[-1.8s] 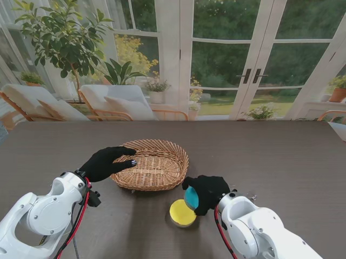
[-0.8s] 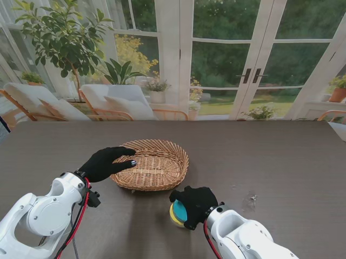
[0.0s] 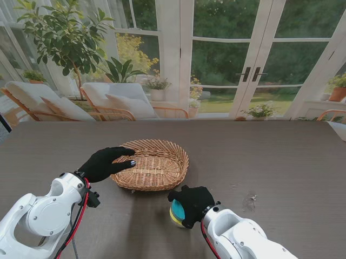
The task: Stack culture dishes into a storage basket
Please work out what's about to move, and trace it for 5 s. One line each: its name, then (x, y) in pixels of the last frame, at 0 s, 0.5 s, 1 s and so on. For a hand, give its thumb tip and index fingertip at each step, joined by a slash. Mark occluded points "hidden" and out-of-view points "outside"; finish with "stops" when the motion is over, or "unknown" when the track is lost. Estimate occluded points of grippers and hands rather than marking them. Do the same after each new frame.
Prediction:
right hand: (185, 225)/(170, 199) (185, 226)/(169, 200) (184, 226)/(169, 200) (184, 227)/(169, 200) (182, 226)/(170, 200) (180, 225)/(171, 198) (180, 227)/(170, 200) (180, 230)/(168, 202) (181, 231)/(167, 203) stops

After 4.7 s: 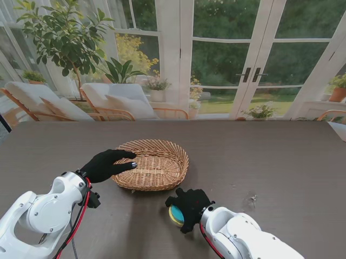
blue-lidded culture dish: (184, 212) (184, 212) (183, 212) (183, 211) (183, 210) (183, 209) (183, 209) (184, 209) (186, 211) (189, 210) (188, 198)
yellow-lidded culture dish: (182, 214) (182, 214) (182, 214) (182, 213) (183, 212) (184, 212) (184, 212) (185, 212) (188, 214) (190, 213) (189, 203)
right hand: (183, 231)/(167, 205) (184, 230)/(167, 206) (183, 231)/(166, 207) (183, 228)/(165, 207) (183, 226)/(167, 206) (183, 226)/(168, 205) (183, 226)/(168, 205) (183, 226)/(169, 205) (186, 228)/(172, 206) (188, 226)/(174, 204) (186, 215)/(173, 193)

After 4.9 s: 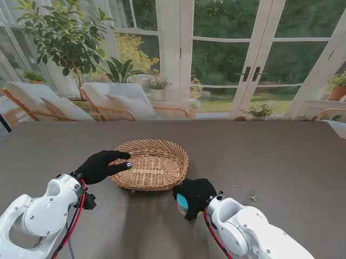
blue-lidded culture dish: (189, 202) (183, 184) (175, 169) (167, 158) (162, 155) (160, 156) (160, 159) (160, 161) stops
yellow-lidded culture dish: (190, 206) (184, 189) (176, 174) (168, 164) (163, 161) (162, 162) (162, 164) (161, 166) stops
left hand: (131, 165)/(130, 156) (130, 165)/(129, 156) (130, 165)/(129, 156) (129, 165)/(128, 157) (128, 165)/(127, 157) (128, 165)/(126, 157) (127, 165)/(125, 157) stops
right hand: (188, 219)/(175, 196) (181, 201)/(169, 178) (172, 185)/(161, 162) (164, 174)/(154, 151) (159, 169)/(150, 148) (157, 170)/(148, 149) (157, 173)/(148, 153) (158, 175)/(147, 156) stops

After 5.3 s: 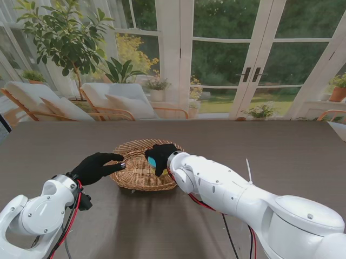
left hand: (125, 166)/(123, 158) (126, 166)/(124, 159) (127, 166)/(125, 159) (127, 166)/(125, 160) (127, 167)/(126, 160) (127, 167)/(126, 160) (128, 167)/(127, 160) (129, 166)/(128, 159) (131, 165)/(130, 157) (132, 161)/(133, 151) (136, 155)/(136, 141)
right hand: (158, 175)/(146, 156) (158, 176)/(146, 157) (158, 177)/(147, 158) (159, 177)/(147, 158) (158, 177)/(146, 156) (157, 176)/(146, 155) (155, 174)/(145, 154) (153, 162)/(147, 140) (167, 154)/(165, 133) (182, 152)/(180, 134) (198, 153)/(197, 137)

